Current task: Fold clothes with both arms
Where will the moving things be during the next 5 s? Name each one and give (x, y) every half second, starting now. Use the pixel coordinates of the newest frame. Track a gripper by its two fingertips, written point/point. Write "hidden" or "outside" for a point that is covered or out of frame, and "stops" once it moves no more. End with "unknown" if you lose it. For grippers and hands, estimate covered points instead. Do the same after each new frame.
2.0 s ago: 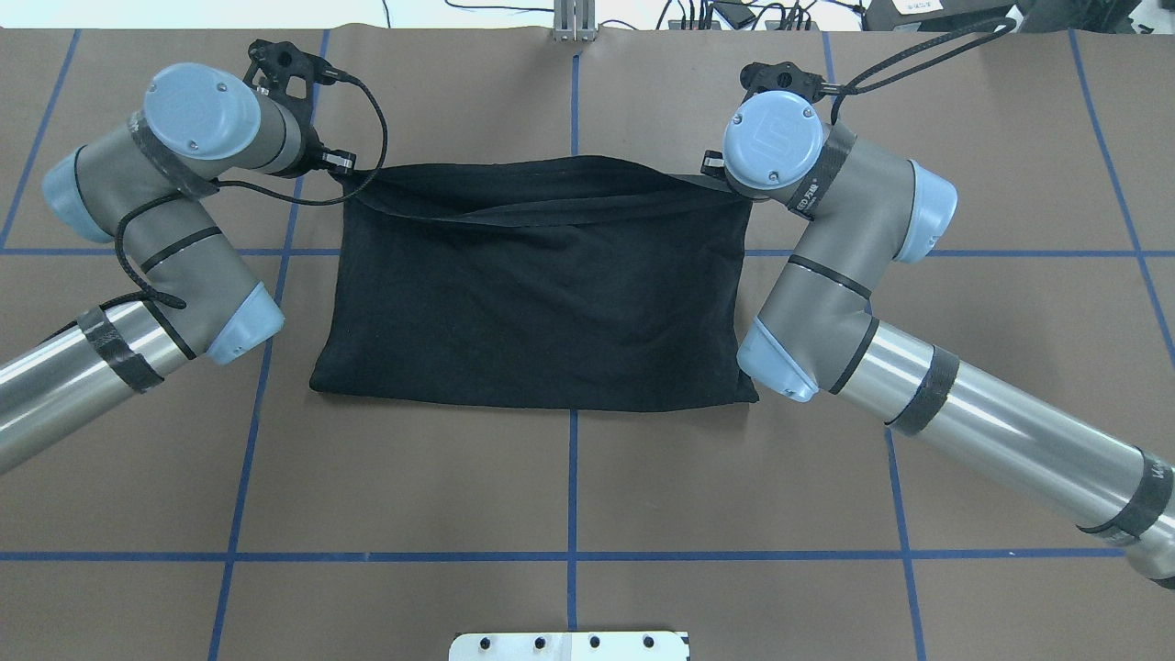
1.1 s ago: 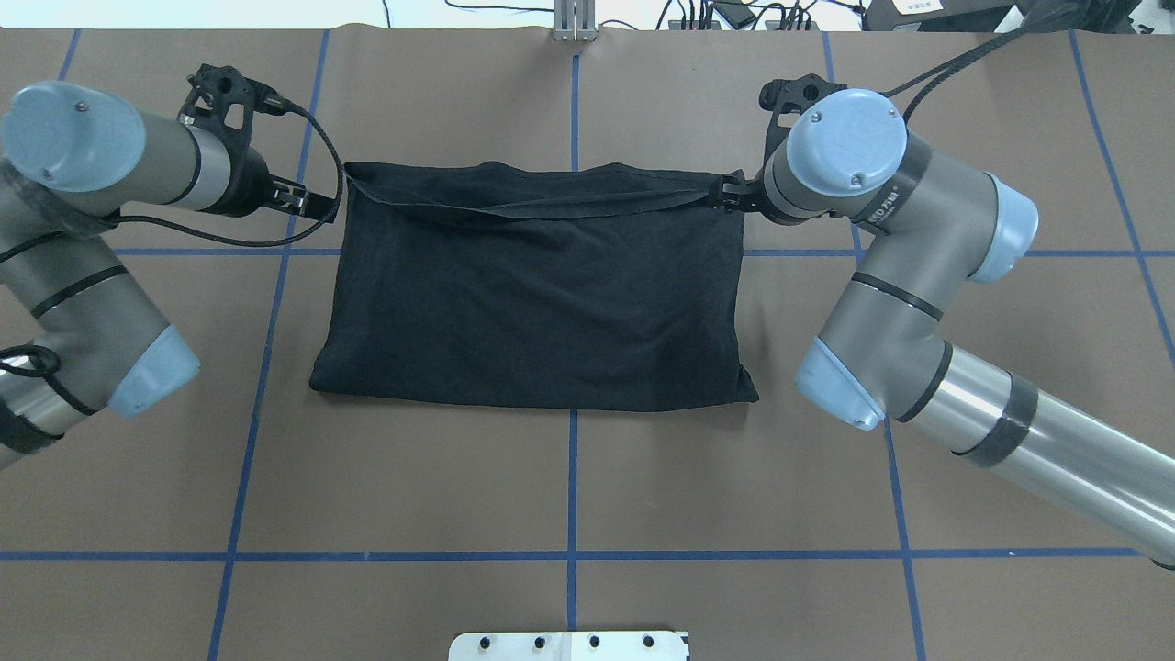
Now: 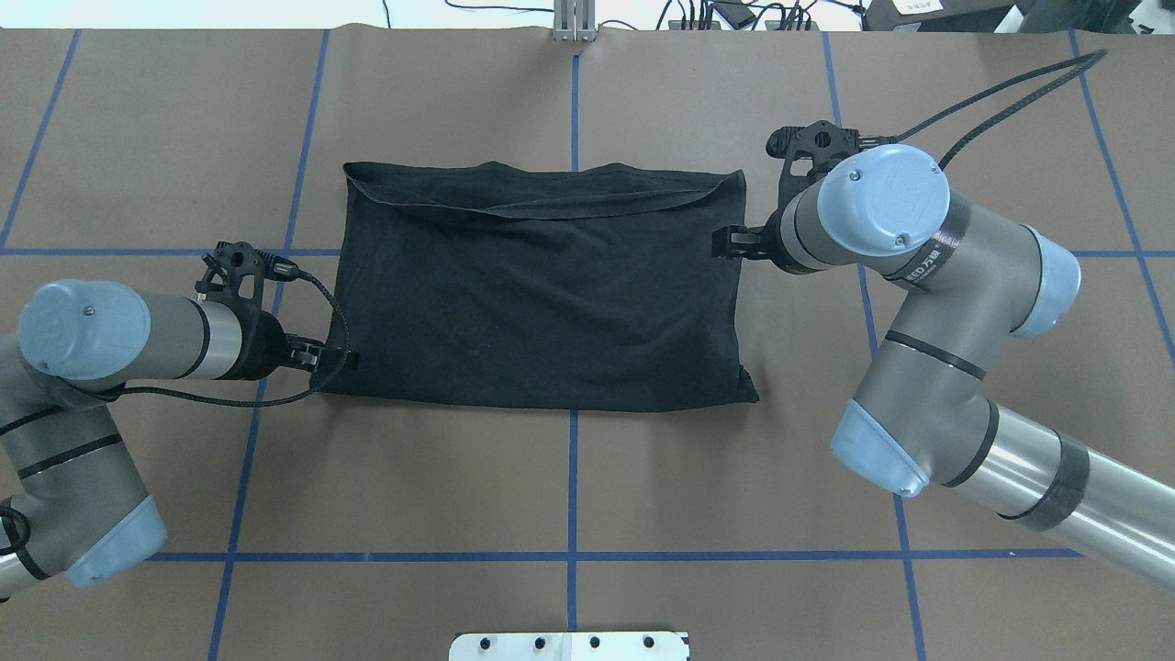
black garment: (538, 288) (538, 288) (538, 288) (538, 288) (523, 293) (503, 300) (461, 284) (423, 264) (416, 246) stops
robot's left gripper: (300, 343)/(358, 360) (306, 349)/(357, 365) (321, 362)/(366, 375) (332, 374)/(367, 384) (333, 383)/(340, 385) (287, 388)/(289, 388) (206, 288)/(207, 289) (234, 150)/(236, 151) (254, 88)/(257, 90) (155, 50)/(204, 87) (109, 85)/(164, 122)
robot's right gripper: (731, 251)/(802, 253) (730, 254)/(801, 256) (731, 255)/(802, 257) (732, 255)/(803, 257) (728, 256)/(799, 259) (721, 262)/(792, 264) (715, 266)/(786, 268) (710, 267)/(780, 268) (701, 274)/(772, 275) (639, 274)/(707, 280) (573, 277)/(642, 272)

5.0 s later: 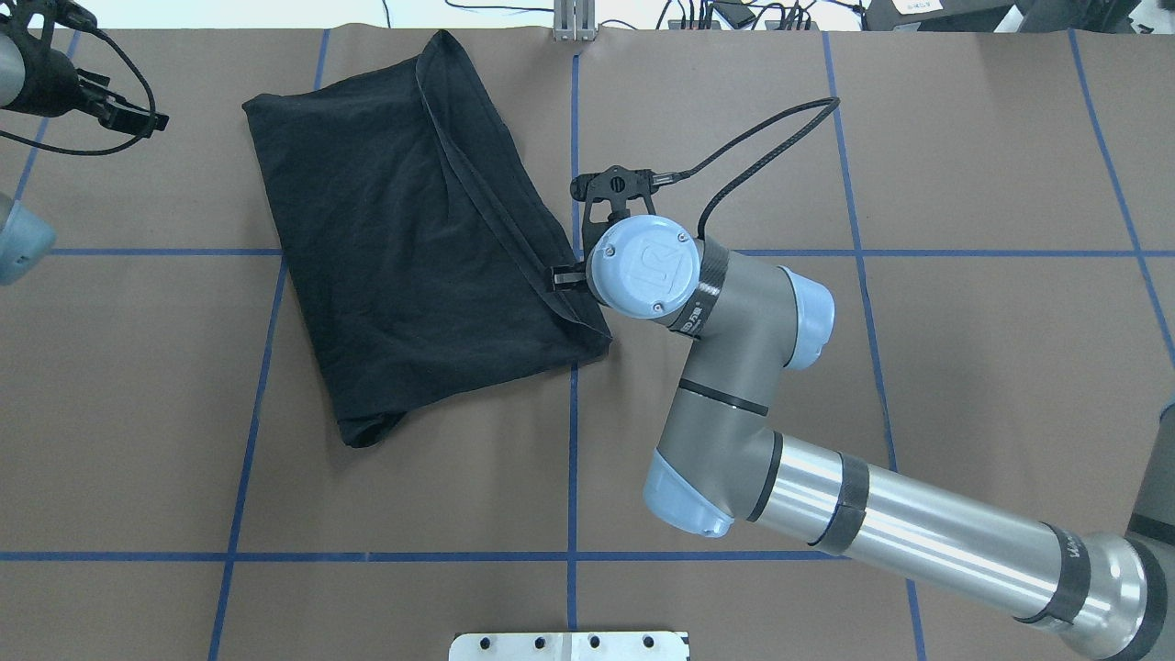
black garment: (415, 242) (415, 242) (415, 242) (415, 242) (415, 242) (415, 242) (415, 242) (422, 246) (432, 254) stops
robot's left gripper: (109, 86)/(164, 122) (101, 97)/(157, 131) (100, 99)/(155, 133) (100, 100)/(155, 134) (100, 102)/(156, 136) (100, 102)/(156, 136) (101, 102)/(157, 135) (101, 102)/(157, 134) (102, 102)/(158, 134) (120, 103)/(178, 128) (158, 133)/(214, 151)
robot's right gripper: (570, 280)/(638, 272) (552, 304)/(609, 279) (553, 311)/(590, 288) (553, 311)/(579, 293) (553, 312)/(574, 298) (561, 303)/(561, 303) (565, 294)/(565, 294) (614, 321)/(614, 321) (622, 333)/(622, 333) (569, 295)/(612, 291) (527, 295)/(589, 317)

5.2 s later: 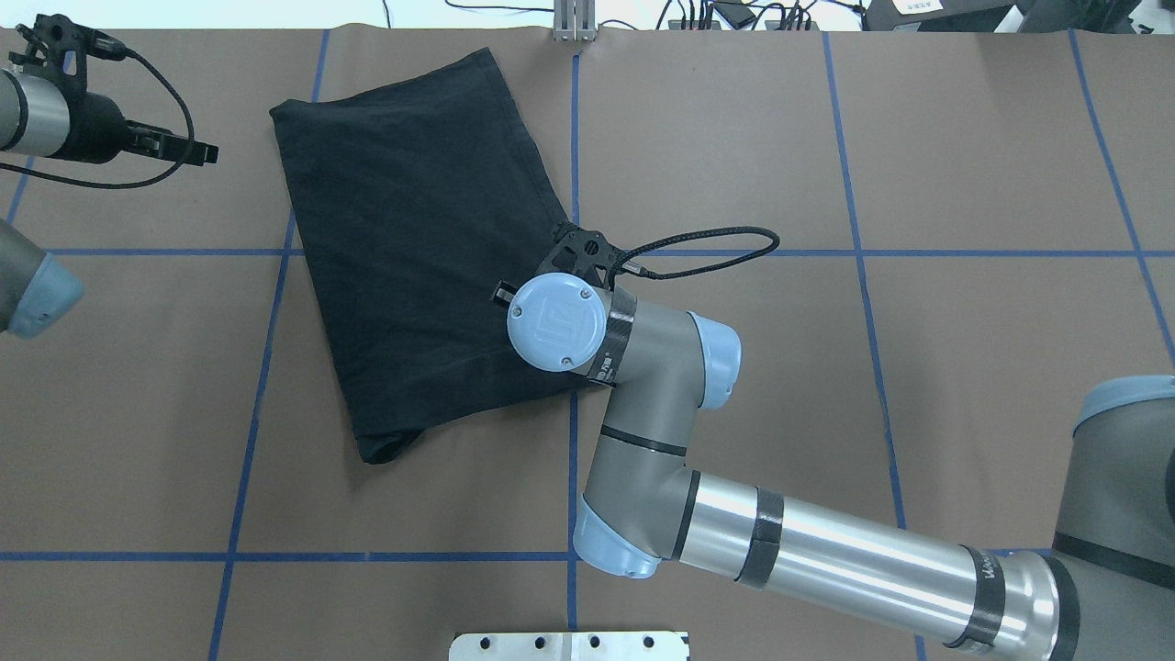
black garment: (437, 257) (437, 257) (437, 257) (437, 257) (436, 256) (435, 254) (433, 252) (449, 271) (472, 309) stops
robot's left gripper: (159, 136)/(215, 155) (158, 139)/(214, 158) (159, 143)/(216, 161) (159, 144)/(216, 163) (160, 144)/(216, 163) (160, 144)/(216, 163) (161, 143)/(218, 162) (164, 145)/(221, 164) (179, 151)/(235, 169) (290, 231)/(343, 233) (341, 368)/(393, 349)
robot's right gripper: (521, 303)/(579, 332) (525, 314)/(580, 342) (527, 316)/(579, 341) (531, 317)/(566, 335) (529, 310)/(563, 328) (546, 302)/(549, 304) (547, 298)/(549, 299) (587, 328)/(589, 329) (572, 400)/(574, 402) stops

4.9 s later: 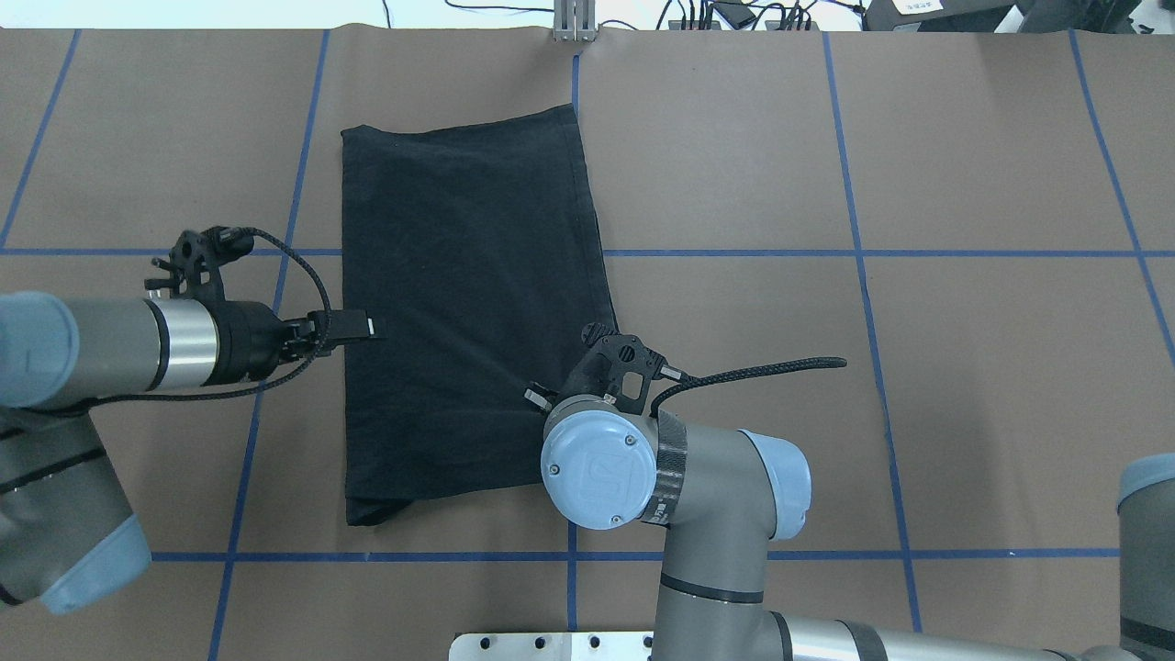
black garment: (476, 314) (476, 314) (476, 314) (476, 314) (476, 314) (476, 314) (477, 314) (495, 338) (530, 390) (535, 384) (534, 367)
robot's left gripper: (334, 346)/(387, 331) (328, 437)/(381, 415) (334, 487)/(387, 470) (343, 500)/(385, 488) (351, 512)/(387, 503) (362, 517)/(383, 511) (369, 515)/(373, 514) (380, 515)/(382, 515) (382, 523)/(384, 523) (383, 533)/(385, 533) (383, 466)/(384, 465)
robot's right gripper: (571, 406)/(573, 407) (572, 405)/(575, 406) (573, 403)/(575, 404) (574, 401)/(576, 402) (574, 399)/(577, 401) (574, 400)/(577, 401) (574, 401)/(576, 402) (587, 430)/(590, 432) (616, 519)/(619, 520) (627, 500)/(629, 501) (634, 458)/(637, 459)

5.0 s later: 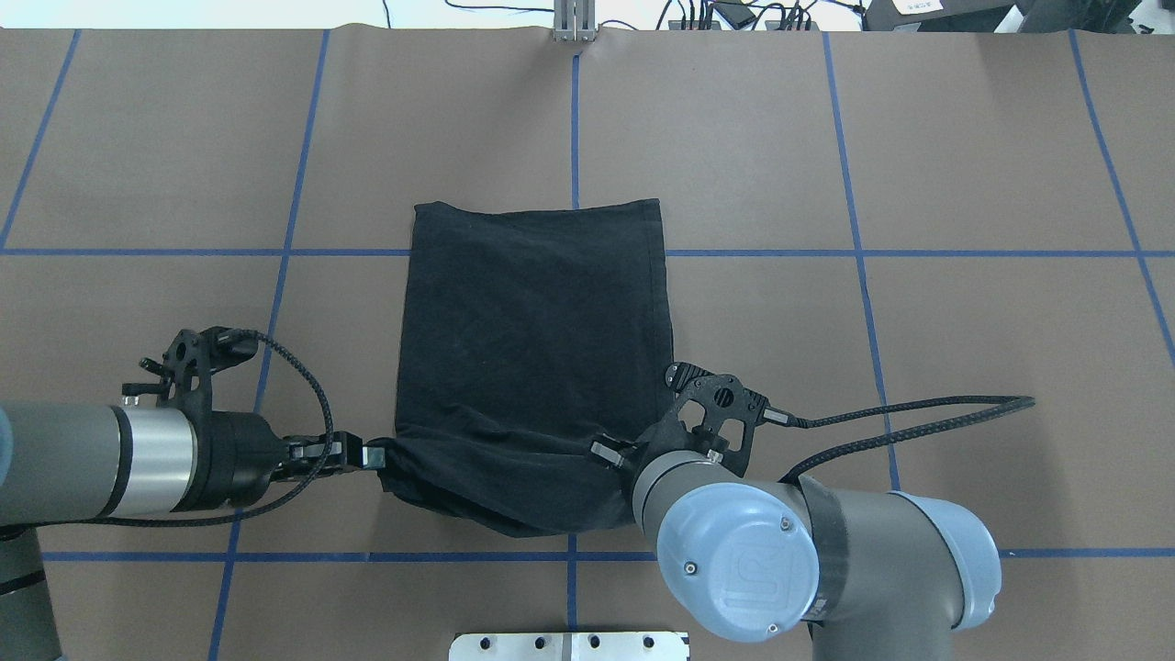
black garment: (534, 365) (536, 338) (534, 322) (532, 313) (531, 304) (530, 296) (529, 288) stops
robot's left gripper: (385, 458)/(387, 458) (425, 373)/(426, 373) (436, 286)/(437, 286) (437, 240)/(439, 239) (440, 218)/(442, 218) (434, 203)/(435, 203) (434, 185)/(436, 185) (415, 178)/(444, 175) (347, 136)/(409, 147) (324, 132)/(384, 147) (315, 135)/(376, 151)
robot's right gripper: (635, 454)/(638, 455) (645, 398)/(648, 399) (616, 337)/(619, 338) (610, 296)/(613, 297) (597, 262)/(600, 263) (604, 255)/(606, 256) (606, 256)/(609, 257) (596, 243)/(623, 254) (550, 234)/(617, 254) (508, 287)/(568, 299) (514, 285)/(523, 287)

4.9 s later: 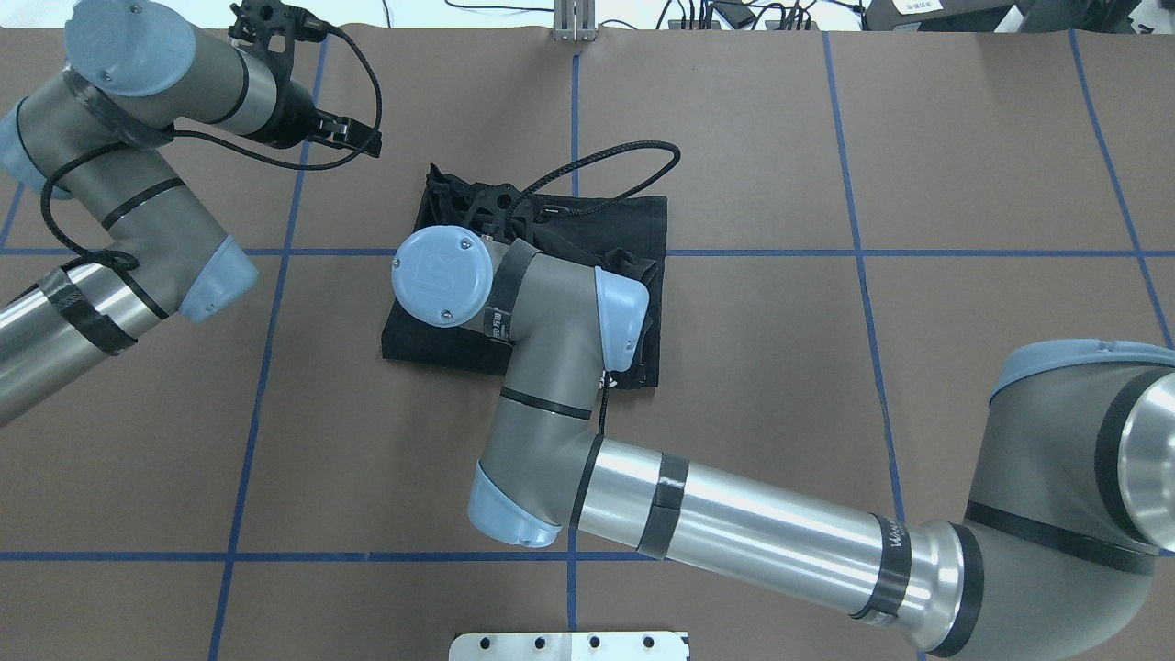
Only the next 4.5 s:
robot's left gripper: (317, 134)/(378, 150) (309, 139)/(370, 154) (307, 140)/(368, 155) (306, 142)/(367, 157) (305, 143)/(366, 158) (307, 145)/(368, 158) (307, 146)/(368, 158) (308, 147)/(370, 158) (299, 154)/(362, 165) (223, 194)/(294, 202)
robot's right gripper: (510, 289)/(527, 293) (549, 238)/(549, 238) (572, 154)/(572, 154) (555, 131)/(555, 131) (514, 181)/(516, 181) (549, 229)/(549, 229) (615, 201)/(615, 201) (647, 142)/(648, 142) (610, 138)/(623, 140) (637, 139)/(700, 146)

